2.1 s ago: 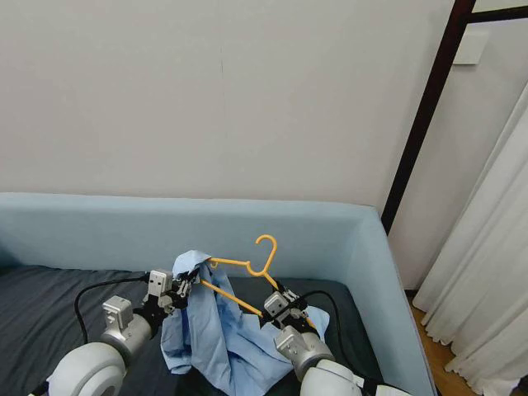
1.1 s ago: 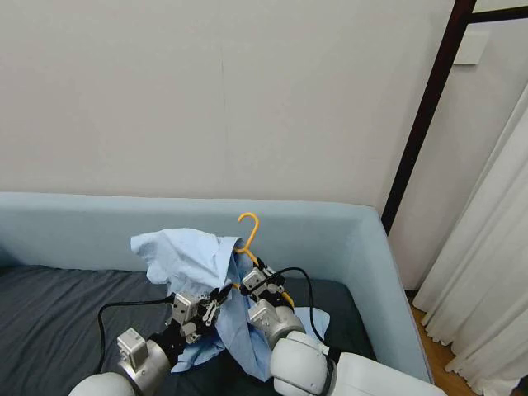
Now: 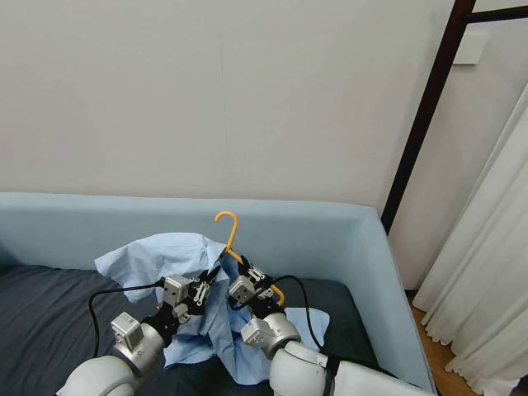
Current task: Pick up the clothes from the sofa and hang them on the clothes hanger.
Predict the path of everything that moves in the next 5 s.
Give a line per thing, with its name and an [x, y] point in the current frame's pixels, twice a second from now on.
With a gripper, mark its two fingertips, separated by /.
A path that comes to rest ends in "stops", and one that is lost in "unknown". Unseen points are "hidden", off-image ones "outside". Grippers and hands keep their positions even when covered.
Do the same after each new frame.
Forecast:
light blue shirt: [208, 304] [212, 307] [213, 308] [214, 308] [214, 308] [207, 302] [209, 302] [206, 304] [195, 309] stops
yellow plastic hanger: [219, 257] [227, 258] [233, 256] [235, 255] [232, 254] [230, 246] [233, 243] [230, 243] [216, 247] [212, 248] [209, 248]
robot's left gripper: [216, 268]/[216, 268] [210, 262]/[210, 262] [208, 252]/[208, 252] [204, 255]/[204, 255] [213, 266]/[213, 266] [201, 261]/[210, 266] [181, 220]/[206, 241] [167, 220]/[179, 255] [165, 238]/[175, 264] [168, 254]/[171, 264] [169, 262]/[170, 264]
robot's right gripper: [242, 258]/[240, 259] [250, 252]/[249, 253] [256, 259]/[255, 260] [259, 252]/[258, 254] [250, 254]/[248, 255] [256, 240]/[254, 241] [283, 227]/[282, 228] [245, 238]/[244, 240] [236, 238]/[235, 239] [231, 238]/[230, 239] [229, 237]/[228, 238]

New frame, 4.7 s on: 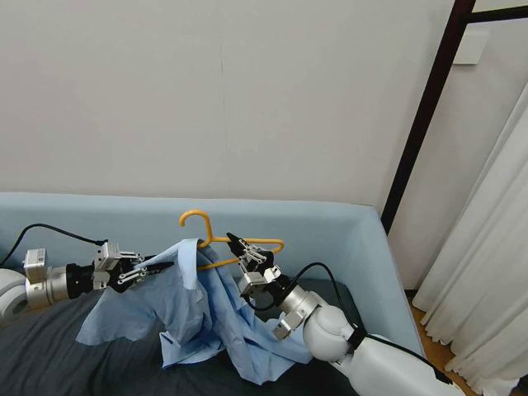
light blue shirt: [194, 312] [194, 312] [186, 311] [178, 302] [178, 303] [179, 300] [180, 298] [181, 295] [197, 283] [214, 283] [219, 278]
yellow plastic hanger: [210, 248] [208, 248] [191, 244] [174, 234] [175, 234] [177, 231] [176, 227] [176, 223] [185, 207] [205, 225] [209, 233]
robot's left gripper: [169, 260]/[170, 263] [167, 262]/[168, 265] [154, 261]/[155, 263] [138, 251]/[139, 253] [139, 251]/[140, 253] [140, 248]/[141, 250] [139, 244]/[140, 247] [139, 242]/[140, 244] [145, 230]/[146, 232] [170, 242]/[171, 244] [170, 253]/[171, 256]
robot's right gripper: [230, 237]/[229, 239] [232, 234]/[226, 241] [257, 257]/[234, 275] [258, 274]/[232, 282] [232, 284]/[206, 297] [224, 287]/[206, 295] [222, 288]/[220, 290] [234, 275]/[234, 275] [263, 234]/[263, 234] [293, 221]/[293, 221] [300, 187]/[300, 187]

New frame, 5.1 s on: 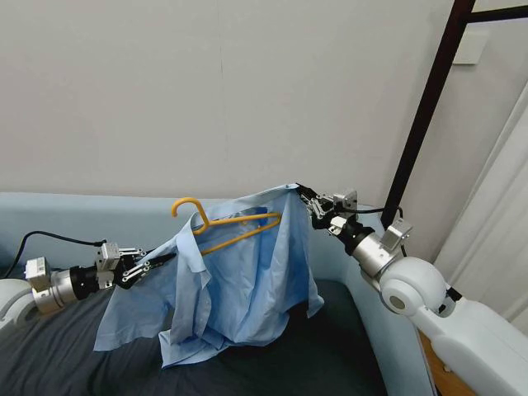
light blue shirt: [219, 276] [228, 283] [220, 283] [221, 284] [221, 284] [221, 285] [215, 285] [212, 293] [211, 309] [214, 313] [215, 303]
yellow plastic hanger: [210, 233] [219, 249] [210, 224] [210, 226] [210, 227] [209, 228] [204, 227] [207, 240] [214, 263] [216, 269] [217, 253]
robot's left gripper: [171, 252]/[172, 254] [182, 268]/[183, 271] [177, 247]/[178, 249] [176, 249]/[178, 251] [176, 258]/[177, 260] [173, 245]/[174, 248] [160, 241]/[161, 244] [164, 254]/[164, 257] [170, 276]/[170, 279] stops
robot's right gripper: [298, 186]/[298, 186] [272, 177]/[272, 177] [232, 224]/[232, 224] [216, 233]/[216, 233] [219, 223]/[219, 223] [226, 251]/[218, 256] [271, 232]/[254, 261] [288, 217]/[273, 247] [274, 253]/[271, 285] [269, 273]/[269, 287] [269, 283]/[269, 284]

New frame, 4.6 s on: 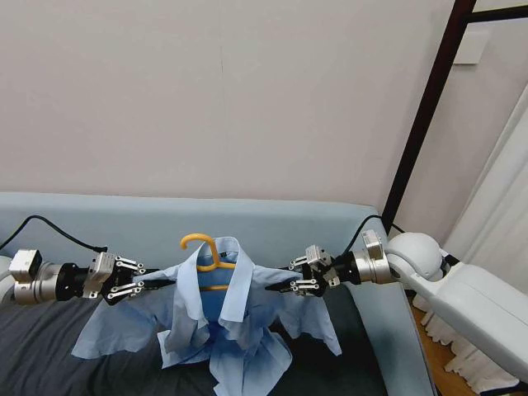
light blue shirt: [214, 313] [215, 301] [216, 290] [244, 266] [297, 256] [293, 258] [290, 260] [290, 258] [286, 250] [285, 246] [296, 248]
yellow plastic hanger: [217, 269] [217, 250] [218, 230] [241, 186] [280, 161] [277, 167] [275, 172] [276, 169] [275, 161] [273, 155] [283, 148]
robot's left gripper: [171, 277]/[171, 280] [168, 271]/[167, 275] [152, 226]/[153, 252] [134, 153]/[151, 179] [210, 208]/[231, 239] [259, 233]/[286, 254] [274, 227]/[291, 239] [278, 226]/[279, 227] [261, 188]/[261, 189] [269, 199]/[269, 199] [256, 209]/[268, 220]
robot's right gripper: [269, 278]/[270, 287] [269, 282]/[269, 283] [273, 256]/[273, 257] [292, 209]/[292, 209] [340, 200]/[340, 200] [333, 205]/[332, 206] [332, 209]/[331, 210] [332, 206]/[331, 206] [333, 200]/[332, 200] [332, 197]/[332, 198] [341, 190]/[340, 190]

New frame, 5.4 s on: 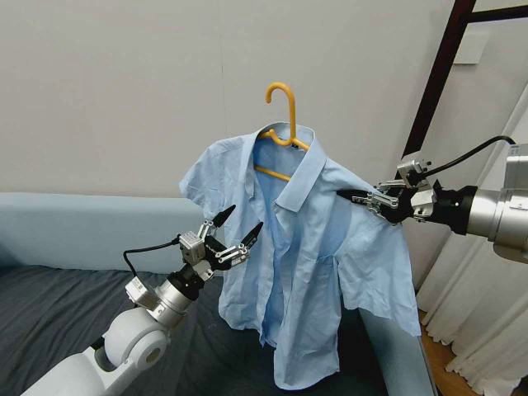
light blue shirt: [300, 246] [292, 249] [291, 250] [292, 250] [319, 238] [379, 221] [434, 209] [450, 209] [440, 197] [429, 169] [427, 157]
yellow plastic hanger: [284, 148] [276, 153] [276, 156] [277, 159] [308, 137] [386, 110] [477, 97] [507, 104] [489, 90] [475, 56] [475, 45]
robot's left gripper: [232, 208]/[258, 224] [233, 199]/[259, 210] [248, 198]/[256, 202] [258, 194]/[258, 194] [241, 204]/[252, 208] [210, 213]/[239, 221] [199, 213]/[232, 221] [197, 209]/[230, 216] [196, 208]/[229, 215] [186, 204]/[220, 211] [185, 204]/[218, 210]
robot's right gripper: [342, 191]/[342, 191] [336, 197]/[335, 198] [335, 198]/[335, 198] [335, 200]/[335, 200] [352, 180]/[351, 181] [440, 153]/[439, 153] [518, 140]/[517, 140] [520, 152]/[519, 152] [497, 128]/[496, 128] [481, 86]/[480, 86] [468, 78]/[467, 78]

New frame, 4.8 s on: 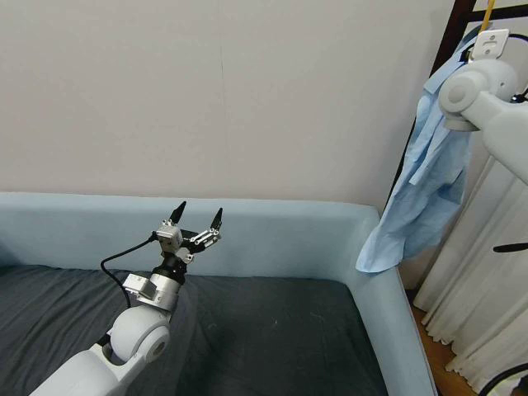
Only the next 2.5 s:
yellow plastic hanger: [476, 43] [474, 47] [471, 52] [468, 56] stops
robot's left gripper: [186, 204]/[219, 210] [184, 203]/[217, 208] [186, 203]/[220, 209] [184, 205]/[218, 210] [162, 222]/[196, 219] [136, 277]/[172, 268]
robot's right gripper: [473, 81]/[472, 81] [468, 78]/[467, 78] [469, 93]/[468, 93] [468, 97]/[454, 96] [428, 125]/[389, 130] [365, 223]/[330, 231]

